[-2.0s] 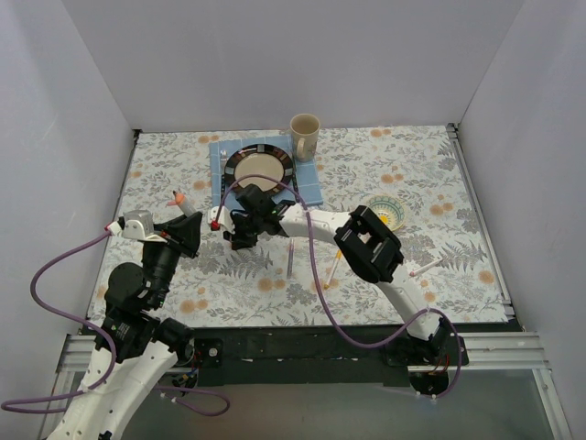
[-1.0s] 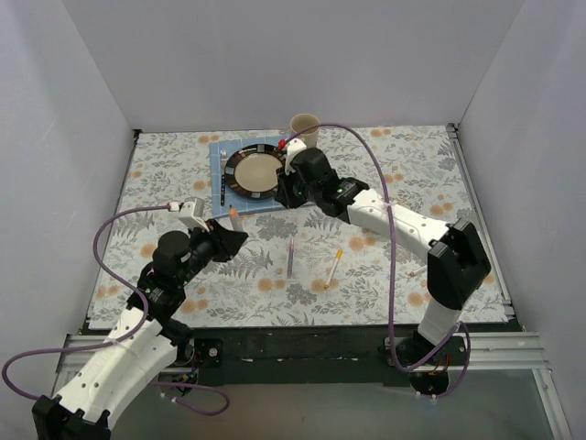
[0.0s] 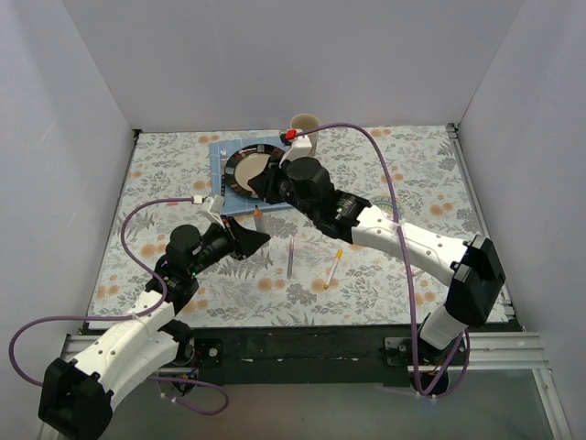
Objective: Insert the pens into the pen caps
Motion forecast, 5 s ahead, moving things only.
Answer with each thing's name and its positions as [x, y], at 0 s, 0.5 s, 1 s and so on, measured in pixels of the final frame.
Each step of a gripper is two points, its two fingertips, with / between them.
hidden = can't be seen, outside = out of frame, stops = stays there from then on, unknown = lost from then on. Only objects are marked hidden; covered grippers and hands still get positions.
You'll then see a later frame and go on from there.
grey highlighter with orange tip: [259, 222] [260, 223] [260, 223] [261, 223] [262, 223] [263, 224] [266, 227] [267, 228] [270, 229] [273, 233] [276, 234]
orange highlighter cap: hidden hidden hidden hidden [258, 209] [260, 209] [264, 208] [266, 210] [271, 215] [274, 219] [276, 218]
robot's left gripper: [266, 234]/[269, 235] [266, 233]/[269, 234] [266, 233]/[269, 234] [267, 234]/[270, 235] [266, 233]/[270, 233] [267, 236]/[270, 236] [270, 238]/[273, 239] [269, 233]/[272, 235] [274, 232]/[276, 235] [278, 246]/[279, 250] [282, 245]/[283, 249]
robot's right gripper: [252, 181]/[257, 180] [251, 192]/[256, 191] [252, 189]/[256, 188] [251, 189]/[256, 188] [253, 193]/[257, 192] [254, 202]/[259, 201] [262, 208]/[267, 207] [259, 216]/[271, 213] [270, 209]/[290, 196] [266, 221]/[272, 205] [268, 222]/[269, 219]

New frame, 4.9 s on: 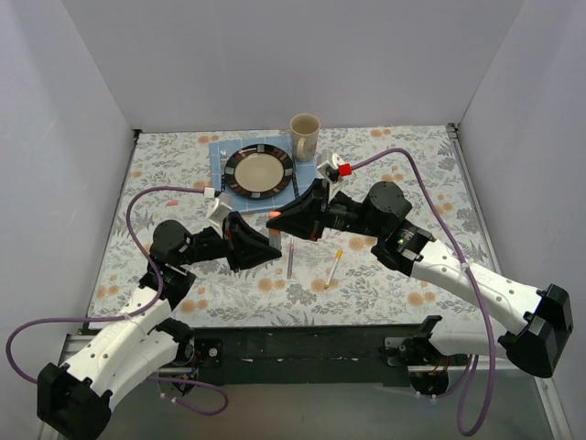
grey highlighter with orange tip: [275, 235] [282, 230] [277, 224] [270, 223] [263, 247] [265, 256] [275, 260] [271, 261] stops
orange highlighter cap: [275, 219] [282, 215] [279, 209] [275, 208] [264, 236] [265, 245] [276, 246] [272, 247] stops
white pen with yellow cap: [333, 269] [333, 269] [333, 269] [333, 269] [333, 269] [331, 268] [321, 262] stops
robot's left gripper: [281, 245]/[281, 250] [288, 239]/[288, 244] [281, 231]/[282, 235] [265, 221]/[266, 225] [263, 259]/[267, 257] [264, 268]/[269, 266] [258, 266]/[270, 261] [248, 232]/[276, 227] [248, 238]/[276, 235] [244, 238]/[273, 233] [230, 231]/[258, 220]
robot's right gripper: [267, 221]/[267, 218] [272, 219]/[273, 215] [270, 214]/[271, 210] [275, 212]/[285, 200] [316, 254]/[329, 252] [324, 273]/[336, 272] [309, 263]/[319, 261] [376, 220]/[392, 224] [420, 253]/[430, 266] [424, 260]/[431, 270] [426, 261]/[430, 264]

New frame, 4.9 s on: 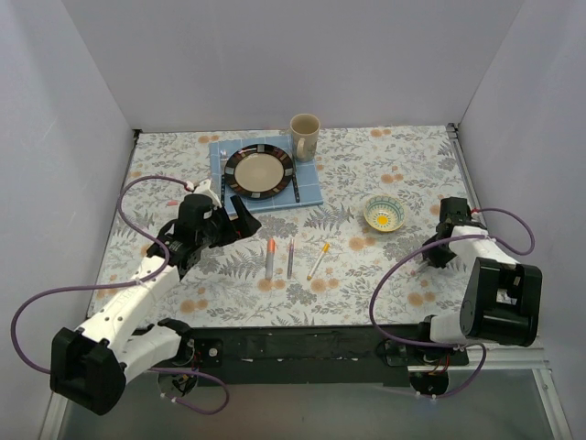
white pen with pink tip: [427, 265] [404, 250] [355, 276] [333, 264] [319, 255] [318, 254] [317, 254] [321, 247] [327, 241] stops
robot's left gripper: [232, 232]/[260, 223] [231, 231]/[259, 221] [254, 233]/[273, 226] [289, 237]/[302, 233] [309, 238]/[320, 236] [318, 241]/[320, 240] [319, 241]/[321, 241] [299, 221]/[321, 218] [171, 185]/[193, 168] [153, 197]/[173, 184] [161, 203]/[179, 195]
robot's right gripper: [426, 260]/[430, 265] [404, 252]/[404, 252] [356, 270]/[356, 270] [326, 245]/[326, 245] [315, 244]/[315, 244] [311, 251]/[317, 249] [308, 264]/[314, 261] [313, 257]/[314, 257] [319, 251]/[320, 250] [322, 251]/[323, 250] [324, 251]/[325, 250]

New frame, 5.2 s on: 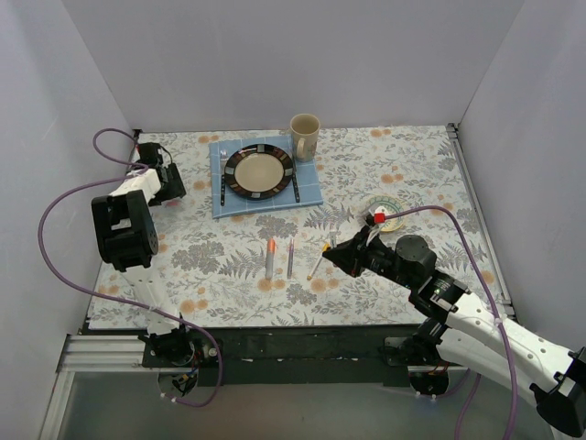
white pen with pink tip: [332, 241] [335, 241] [339, 241] [349, 243] [352, 243] [352, 243] [347, 246] [344, 247] [345, 247] [331, 248] [298, 251]
small pink pen cap: [172, 203] [175, 209] [183, 227] [211, 254] [218, 258] [219, 258] [219, 258] [219, 258] [219, 258] hidden [272, 206]
robot's left gripper: [160, 203]/[179, 197] [168, 203]/[175, 200] [179, 230]/[184, 223] [206, 255]/[209, 247] [214, 268]/[221, 252] [205, 223]/[227, 207] [211, 240]/[231, 245] [212, 252]/[225, 258] [219, 257]/[222, 258] [249, 224]/[252, 224] [276, 206]/[277, 207]
robot's right gripper: [324, 251]/[325, 250] [325, 251]/[326, 250] [329, 252]/[330, 250] [339, 252]/[340, 251] [340, 254]/[341, 253] [340, 253]/[341, 252] [335, 258]/[336, 257] [333, 259]/[334, 258] [335, 258]/[336, 257] [321, 261]/[322, 260] [283, 260]/[284, 259]

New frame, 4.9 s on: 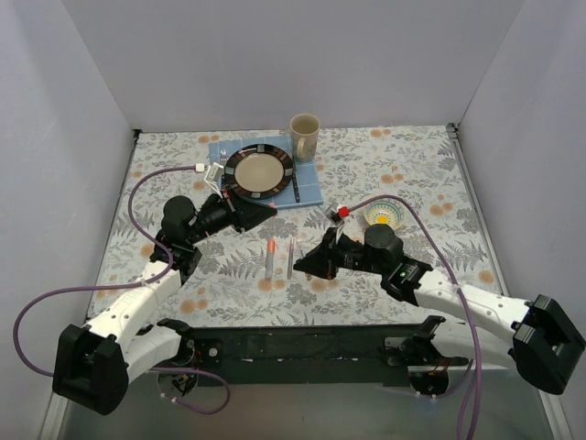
white pen with pink tip: [302, 253] [283, 245] [281, 242] [279, 235] [279, 224] [285, 232] [285, 236] [286, 240] [285, 241] [286, 242] [293, 239]
small pink pen cap: [272, 206] [274, 207] [274, 213] [274, 214] [276, 208] [280, 215] [281, 218] [282, 225] [281, 226] [282, 227] [288, 225]
robot's left gripper: [274, 208]/[276, 208] [277, 209]/[277, 210] [276, 214]/[277, 215] [276, 222]/[277, 223] [276, 226]/[281, 231] [280, 209]/[283, 219] [282, 208]/[284, 219] [283, 213]/[284, 215] [281, 221]/[281, 222] [285, 220]/[285, 222] [293, 224]/[293, 225]
robot's right gripper: [294, 264]/[295, 263] [275, 255]/[275, 254] [273, 254]/[274, 253] [274, 253]/[275, 252] [273, 238]/[274, 237] [278, 248]/[279, 246] [279, 252]/[280, 250] [279, 254]/[279, 252] [280, 255]/[280, 254] [282, 253]/[283, 251] [288, 254]/[289, 253]

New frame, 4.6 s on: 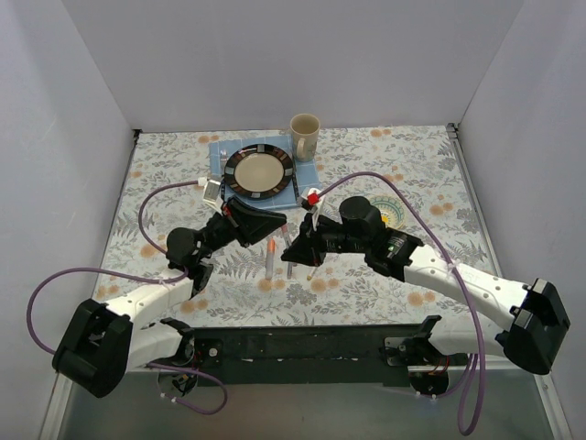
white pen with pink tip: [287, 242] [294, 238] [301, 234] [310, 225] [317, 218] [318, 214] [313, 198] [308, 208] [306, 196] [308, 181] [311, 191]
small pink pen cap: [284, 227] [289, 224] [296, 220] [306, 212] [314, 205] [308, 204] [304, 189] [317, 195] [316, 189] [323, 174] [325, 181]
robot's left gripper: [287, 220]/[287, 222] [292, 222]/[293, 224] [296, 214]/[296, 215] [303, 204]/[304, 205] [319, 203]/[320, 204] [308, 205]/[310, 206] [304, 191]/[306, 192] [319, 200]/[320, 202] [306, 218]/[311, 223] [296, 235]/[304, 243] [291, 221]/[299, 236]
robot's right gripper: [282, 252]/[282, 251] [291, 252]/[292, 251] [295, 243]/[296, 242] [301, 230]/[302, 229] [310, 226]/[311, 224] [320, 222]/[321, 221] [316, 204]/[316, 203] [298, 214]/[298, 212] [300, 194]/[301, 192] [299, 178]/[300, 175] [302, 198]/[302, 195]

